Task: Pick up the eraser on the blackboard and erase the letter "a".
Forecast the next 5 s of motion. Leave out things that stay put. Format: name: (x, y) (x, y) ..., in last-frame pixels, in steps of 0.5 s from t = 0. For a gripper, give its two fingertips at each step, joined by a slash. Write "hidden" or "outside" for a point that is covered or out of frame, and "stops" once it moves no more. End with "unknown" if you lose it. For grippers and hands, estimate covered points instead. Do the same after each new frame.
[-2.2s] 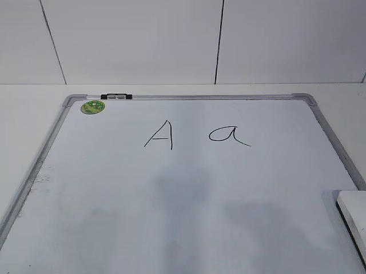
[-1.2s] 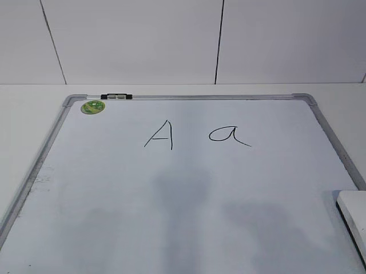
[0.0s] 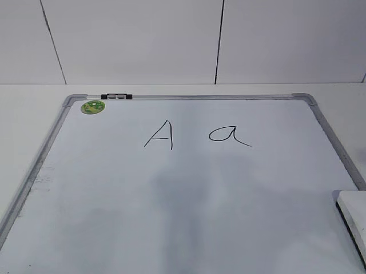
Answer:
right gripper: outside outside outside outside outside outside outside (364, 232)/(365, 228) (355, 230)/(365, 226) (347, 230)/(365, 227) (349, 235)/(365, 231)

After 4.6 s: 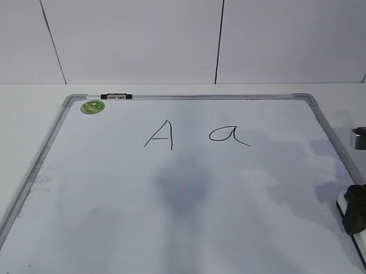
white eraser with black felt: (364, 227) (364, 227) (364, 227) (364, 224) (365, 211) (365, 202) (365, 194) (365, 197) stops
right gripper: (347, 231)/(365, 228) (350, 236)/(365, 232) (350, 236)/(365, 231) (350, 232)/(365, 228) (352, 219)/(365, 214) (361, 214)/(365, 209) (359, 205)/(365, 201) (358, 208)/(365, 203) stops

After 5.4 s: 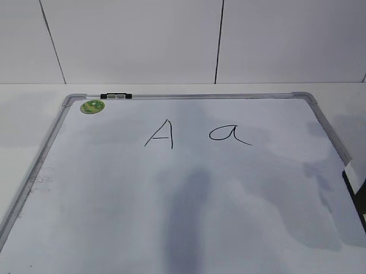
white eraser with black felt: (365, 198) (365, 198) (365, 198) (365, 197) (365, 193) (365, 193) (365, 192) (365, 192) (365, 192) (365, 192) (363, 186)
left gripper: outside (6, 147)/(36, 146) (8, 159)/(37, 158) (10, 171)/(37, 169) (9, 178)/(30, 176) (14, 183)/(30, 182) (16, 183)/(30, 182) (19, 183)/(30, 182) (22, 183)/(30, 182) (25, 183)/(31, 182) (26, 183)/(32, 182)
right gripper: (357, 211)/(365, 206) (357, 210)/(365, 205) (357, 210)/(365, 205) (357, 209)/(365, 204) (356, 206)/(365, 201) (356, 205)/(365, 201) (356, 205)/(365, 200) (356, 205)/(365, 200) (356, 205)/(365, 200) (356, 205)/(365, 200) (348, 194)/(365, 189)

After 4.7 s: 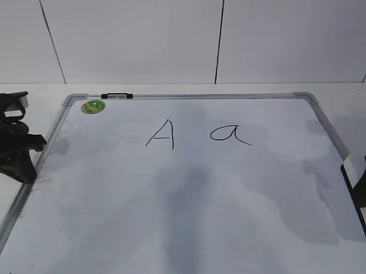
white eraser with black felt: (365, 192) (361, 182) (331, 164) (278, 139) (257, 136) (250, 139) (223, 147) (227, 145) (259, 137) (247, 141) (226, 147)
right gripper: (356, 205)/(365, 200) (344, 188)/(365, 182) (310, 165)/(345, 157) (257, 138)/(297, 129) (239, 136)/(273, 127) (233, 140)/(266, 130) (207, 150)/(239, 136) (211, 147)/(243, 134) (242, 137)/(275, 128) (230, 142)/(263, 131) (210, 150)/(242, 136)

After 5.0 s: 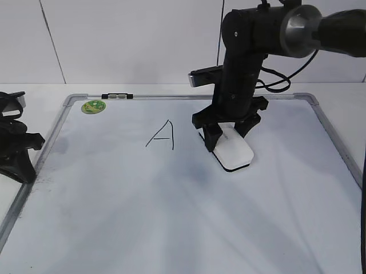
white eraser with black felt: (226, 147) (240, 142) (271, 132) (289, 102) (322, 135) (344, 155) (336, 157) (333, 154) stops
right gripper: (210, 150)/(242, 136) (223, 144)/(256, 133) (254, 132)/(287, 122) (269, 102)/(308, 92) (300, 135)/(341, 124) (321, 156)/(364, 147) (316, 158)/(358, 151) (312, 155)/(354, 149) (312, 153)/(351, 148) (314, 152)/(353, 149) (321, 121)/(361, 119)

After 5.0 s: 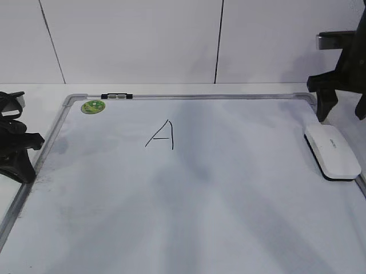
left gripper: (25, 183)/(31, 182) (14, 174)/(29, 173) (5, 168)/(27, 166) outside outside outside outside outside outside outside outside
right gripper: (321, 121)/(361, 119) (321, 101)/(360, 100) (320, 86)/(359, 86) outside outside outside outside outside outside outside outside

